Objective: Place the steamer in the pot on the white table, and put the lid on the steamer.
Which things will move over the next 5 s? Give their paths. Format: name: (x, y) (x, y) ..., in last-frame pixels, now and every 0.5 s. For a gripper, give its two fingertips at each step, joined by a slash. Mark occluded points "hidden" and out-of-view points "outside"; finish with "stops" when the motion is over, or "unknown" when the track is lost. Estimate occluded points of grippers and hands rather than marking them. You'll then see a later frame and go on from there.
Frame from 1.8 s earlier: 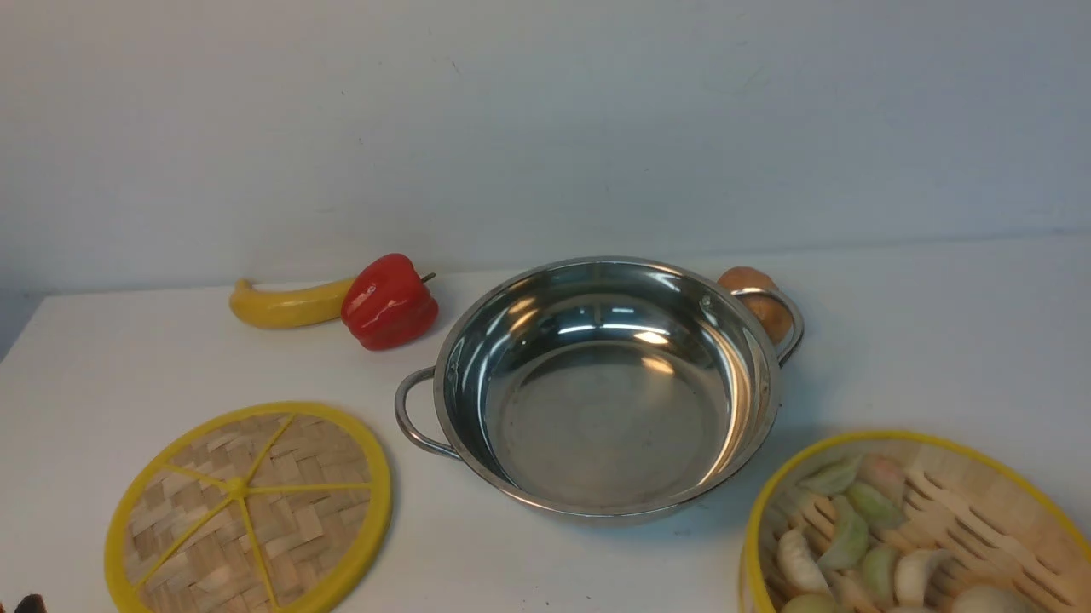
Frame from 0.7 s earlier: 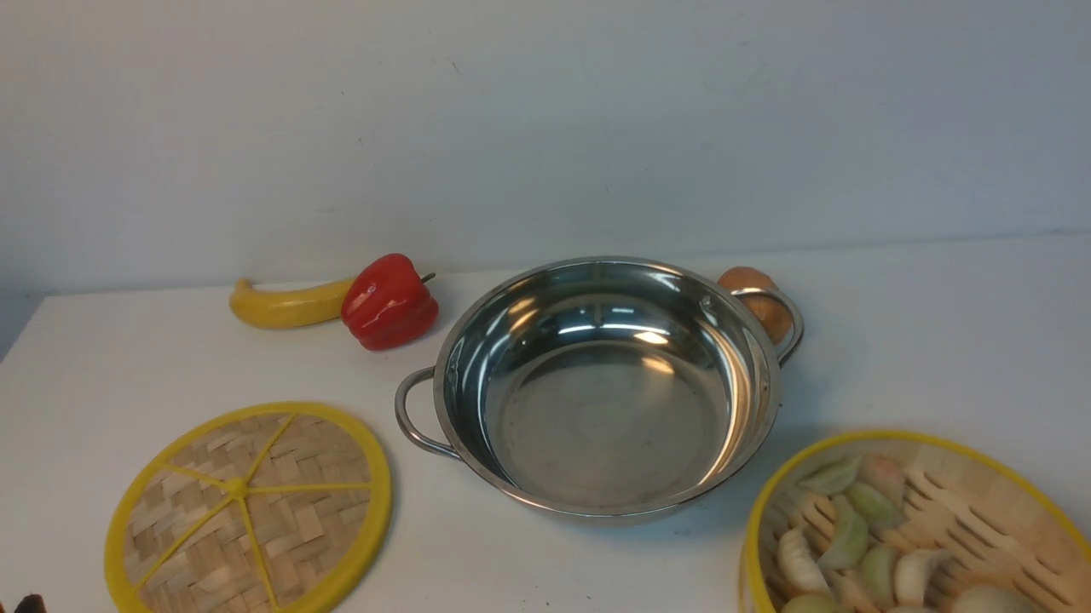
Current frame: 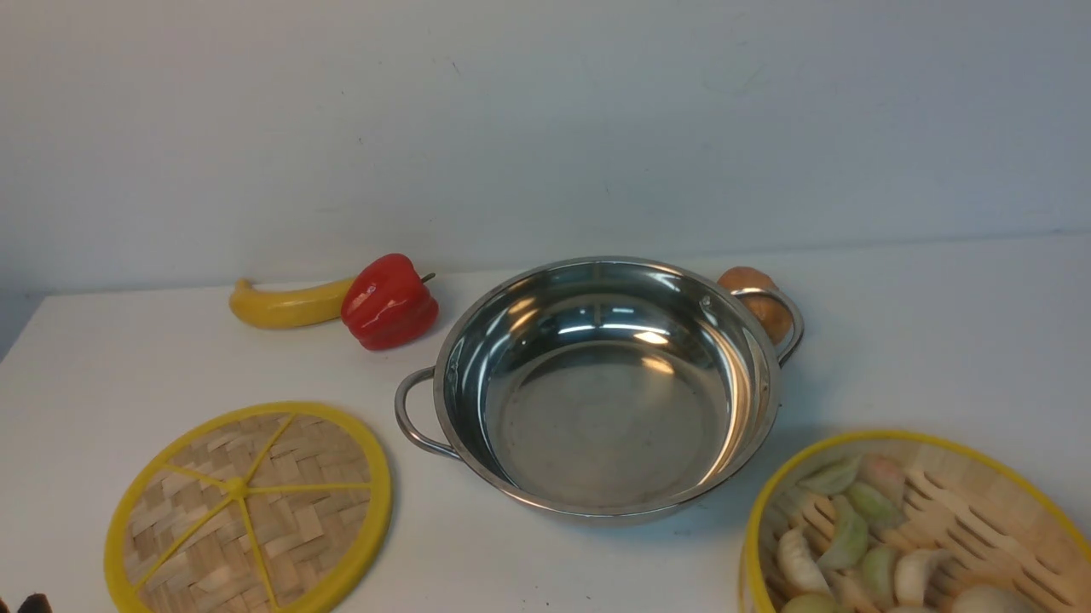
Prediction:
robot's left gripper: outside outside/(85, 603) (45, 598)/(56, 583) outside outside (46, 577)/(88, 565) outside outside outside stops
robot's right gripper: outside outside outside outside outside outside outside outside (1085, 565)/outside (1069, 569)/outside (1059, 586)/outside

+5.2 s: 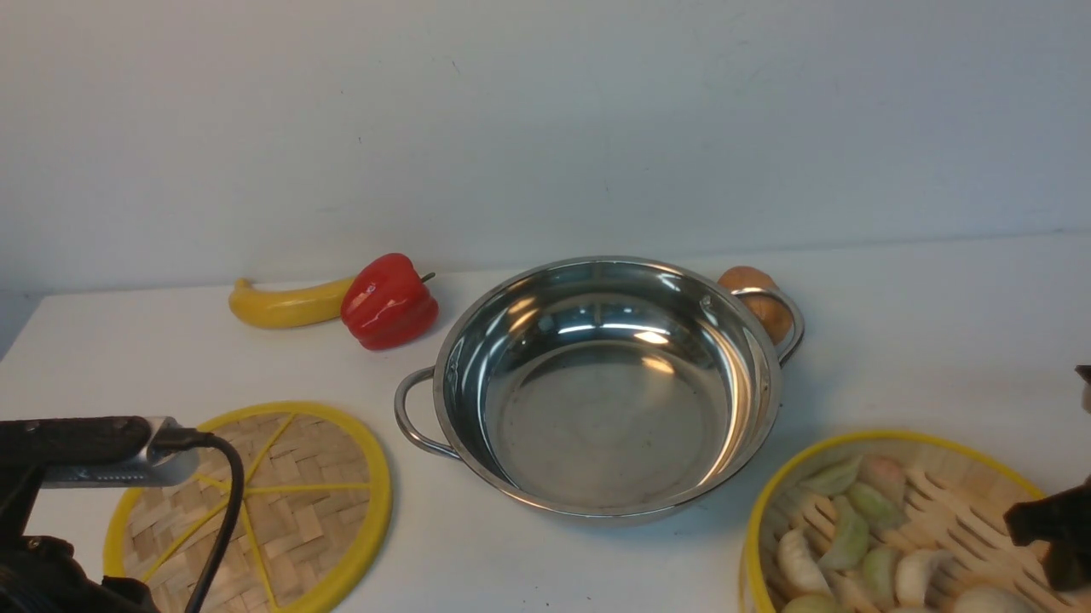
bamboo steamer basket with dumplings: (927, 570) (929, 567) (932, 552) (936, 473) (862, 371) (684, 319) (624, 321) (623, 361) (610, 385) (609, 384) (602, 382)
robot's right gripper: (1061, 586)/outside (1077, 587)/(1088, 587) (1085, 563)/outside outside (1007, 338)/(1016, 338) (785, 272)/(793, 271) (722, 291)/(729, 290) (735, 326)/(743, 324) (713, 356)/(720, 354) (709, 356)/(716, 354) (700, 348)/(707, 346)

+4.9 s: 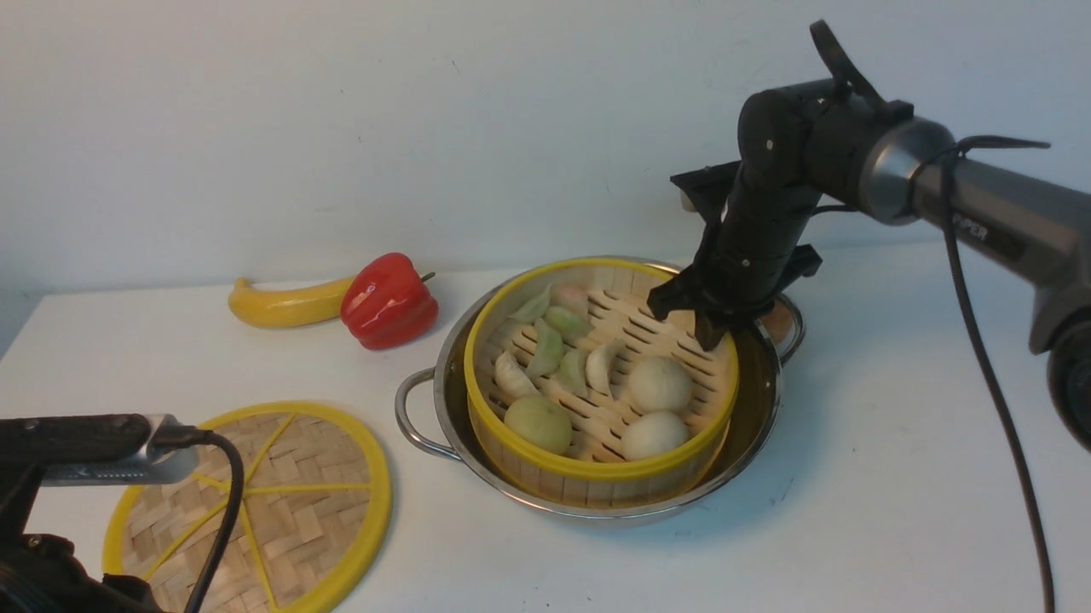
yellow-rimmed woven lid: (247, 511) (247, 511) (247, 511) (247, 511) (247, 511) (247, 511) (247, 511) (247, 511) (249, 511) (249, 511) (203, 473)
robot's left gripper: outside outside outside outside (150, 527)/(194, 522) (192, 459)/(230, 455) (225, 469)/(260, 465) (229, 468)/(263, 464) (234, 481)/(268, 478) (242, 482)/(260, 480) (212, 444)/(231, 443)
robot's right gripper: (700, 348)/(707, 346) (688, 347)/(706, 342) (683, 339)/(710, 332) (708, 224)/(738, 217) outside outside outside outside stops

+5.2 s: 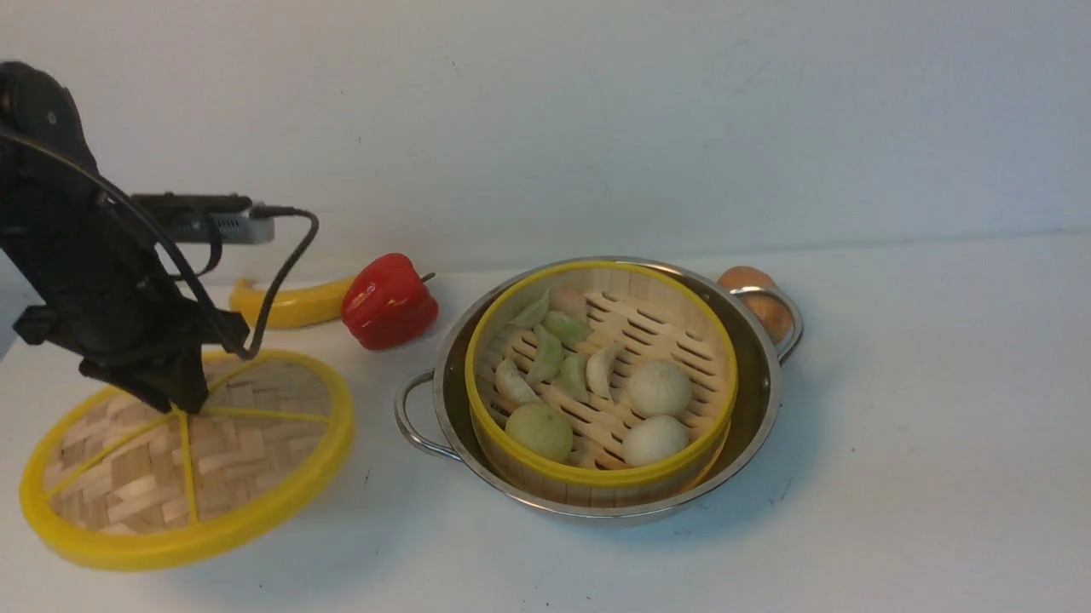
yellow-rimmed woven lid: (188, 460) (294, 361) (431, 352) (567, 343) (586, 344) (597, 347) (608, 349) (605, 368) stops
robot's left gripper: (189, 402)/(209, 402) (386, 270)/(405, 273) (565, 282)/(584, 286) (577, 286)/(595, 290) (604, 310)/(622, 315) (602, 306)/(620, 312) (610, 306)/(628, 312) (613, 322)/(631, 328) (609, 313)/(627, 320) (614, 327)/(630, 334) (617, 322)/(634, 329)

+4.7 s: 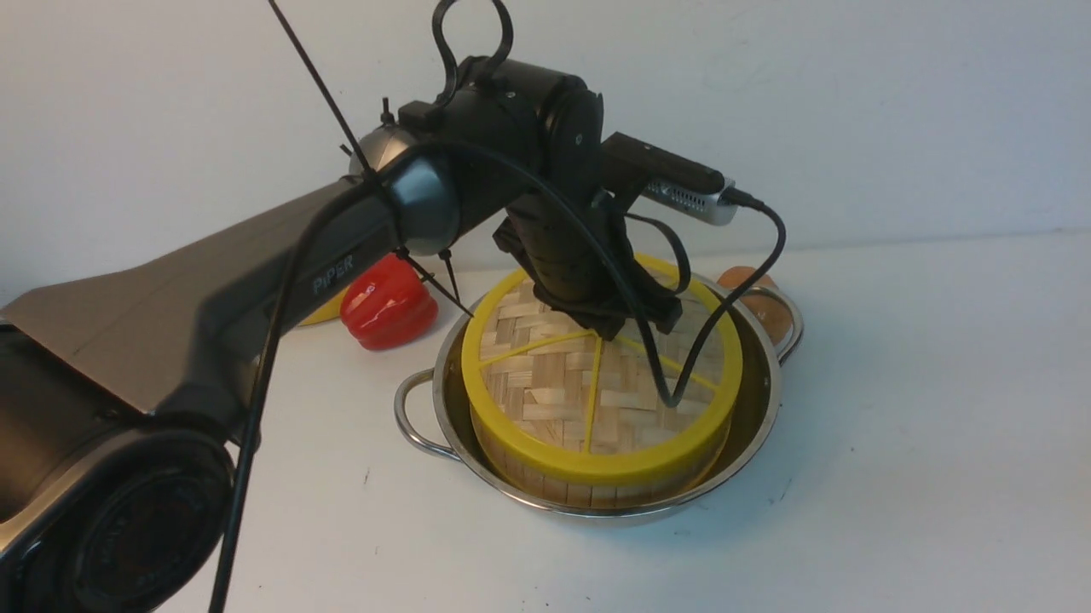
robot's left gripper: (614, 327)/(630, 333) (617, 322)/(634, 328) (617, 323)/(634, 329) (616, 326)/(633, 332) (606, 323)/(643, 337) (579, 280)/(637, 305) (455, 66)/(456, 66) (156, 257)/(156, 257) (129, 562)/(129, 562) (131, 579)/(132, 579) (61, 545)/(66, 547)

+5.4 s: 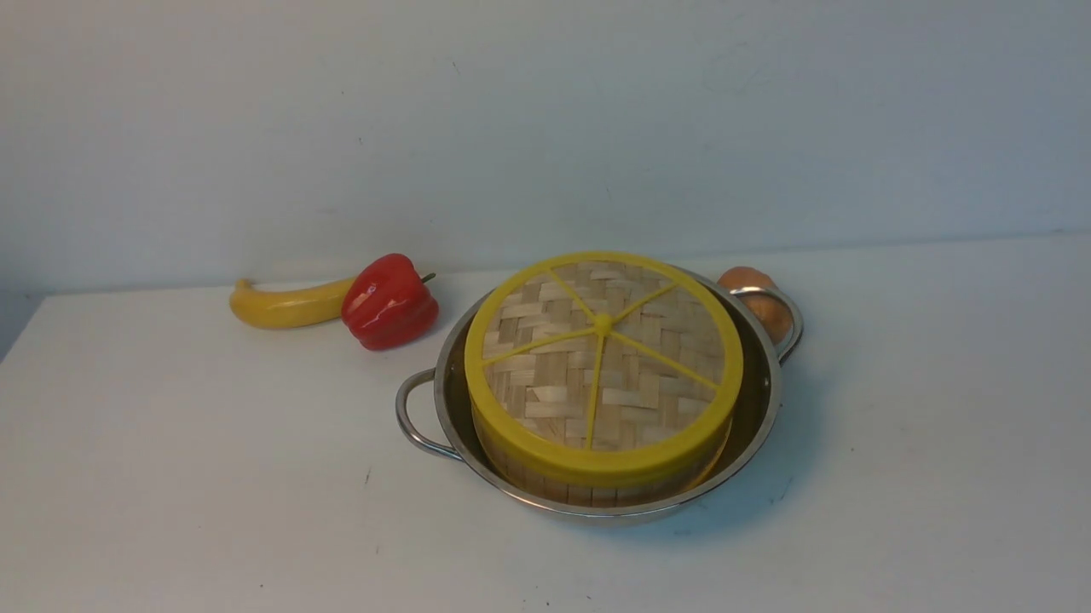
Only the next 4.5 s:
robot's left gripper: outside outside (44, 608)/(55, 608) (47, 611)/(63, 611) (44, 611)/(66, 611) stops

